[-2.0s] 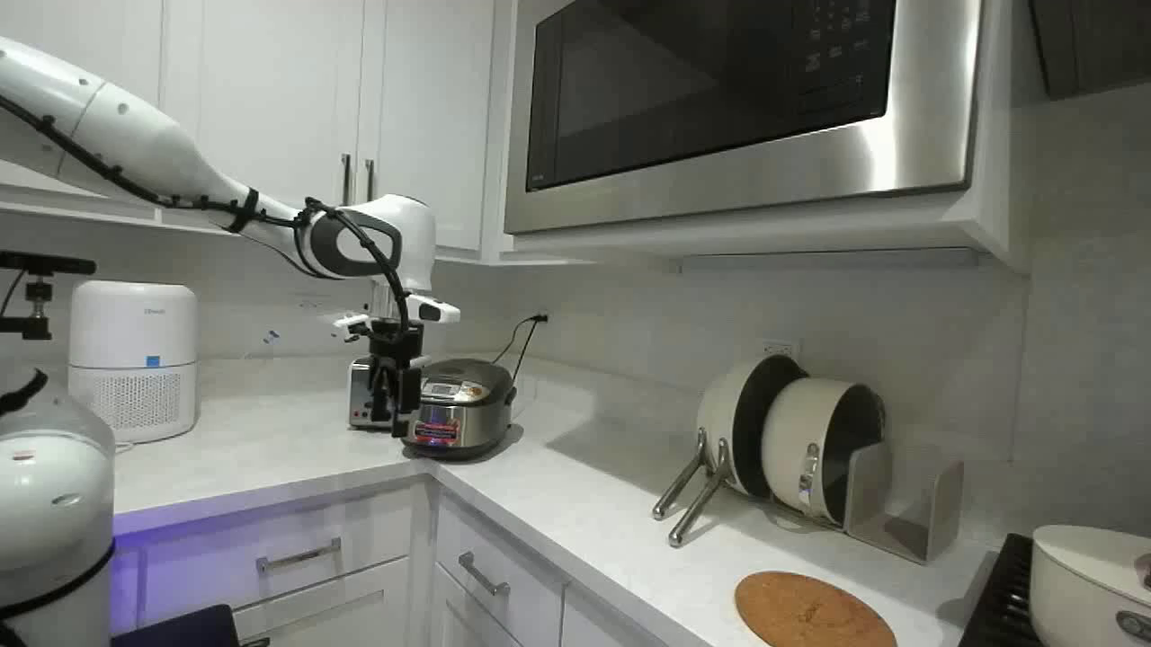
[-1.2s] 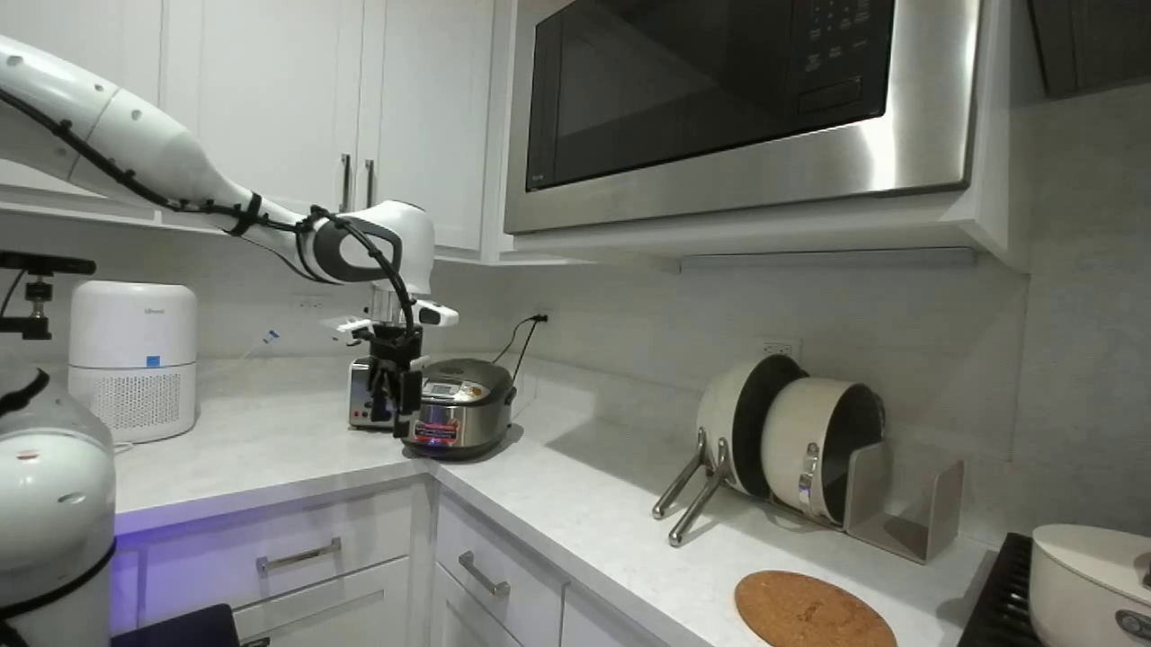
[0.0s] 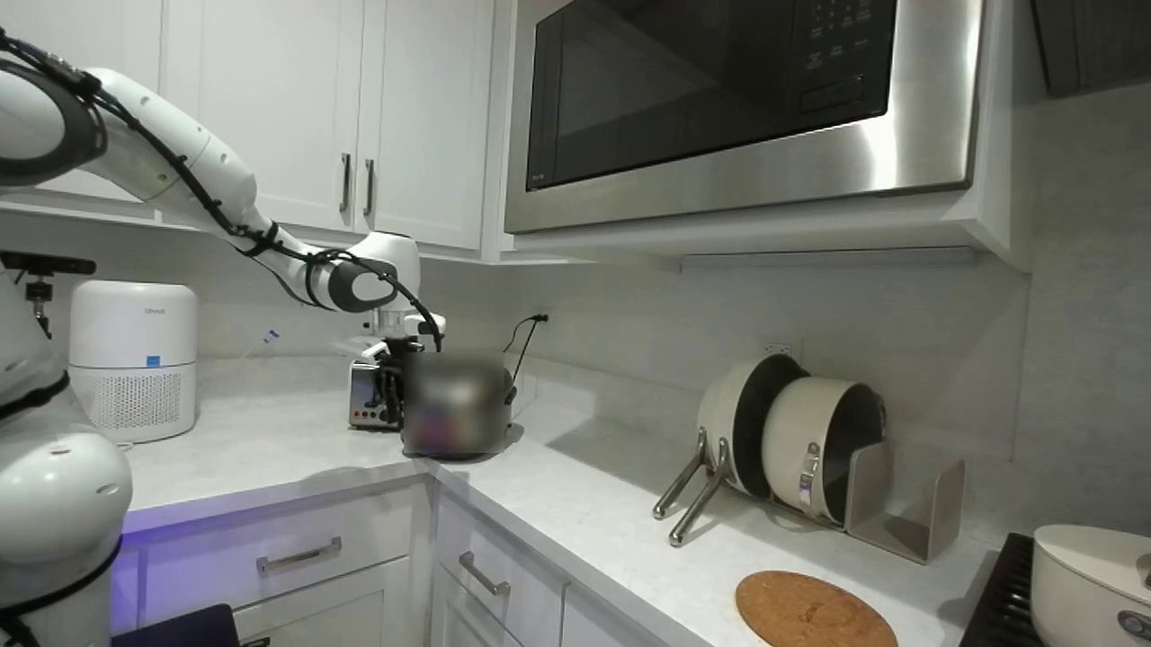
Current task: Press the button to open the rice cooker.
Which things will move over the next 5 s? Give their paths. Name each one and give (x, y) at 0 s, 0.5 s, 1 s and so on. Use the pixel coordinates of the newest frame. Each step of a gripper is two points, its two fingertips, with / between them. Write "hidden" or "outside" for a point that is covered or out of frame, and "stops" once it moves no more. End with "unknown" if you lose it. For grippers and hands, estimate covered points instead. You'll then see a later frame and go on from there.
gripper: (404, 427)/(393, 422) (397, 396)/(397, 396) (403, 376)/(402, 376) (424, 369)/(423, 369) (434, 360)/(434, 360) (437, 359)/(437, 359) (441, 360)/(441, 360) (448, 360)/(447, 360) (456, 364)/(455, 364) stops

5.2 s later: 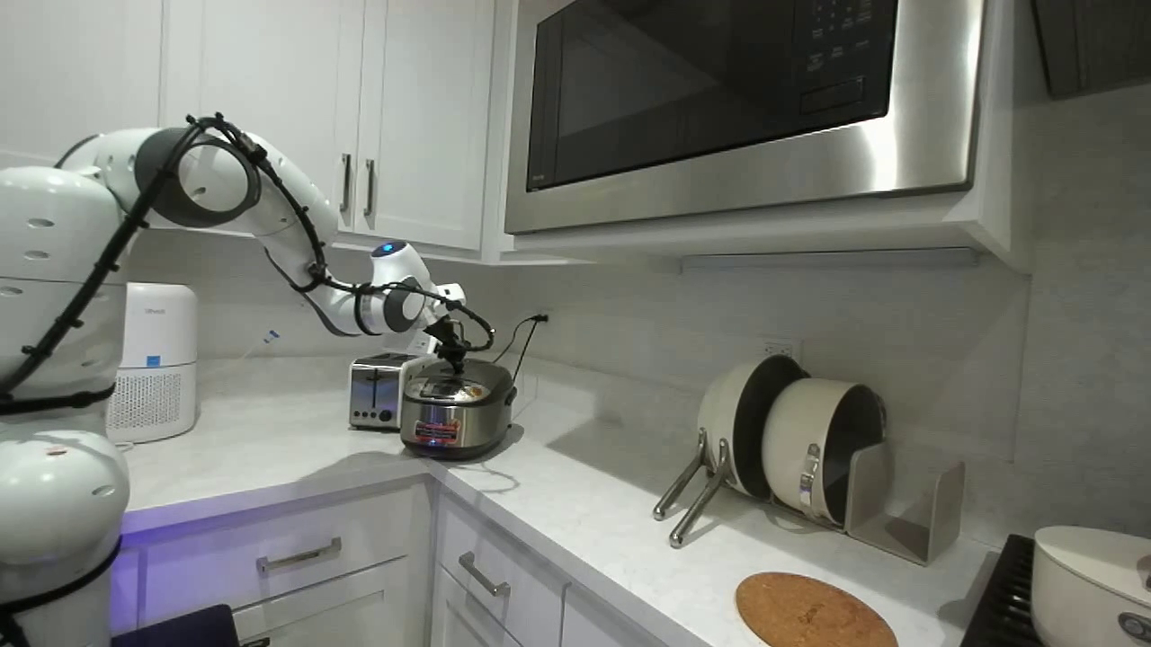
rice cooker lid: (466, 374) (466, 374) (466, 374) (466, 374) (466, 374) (466, 372) (465, 365) (468, 354) (474, 341) (478, 331) (478, 331)
gripper: (459, 367)/(459, 367) (461, 367)/(460, 367) (461, 367)/(461, 367) (462, 368)/(461, 368) (462, 367)/(462, 367) (462, 366)/(462, 365) (463, 355)/(462, 355) (457, 332)/(457, 332) (452, 311)/(452, 311) (447, 301)/(447, 301) (447, 297)/(447, 297)

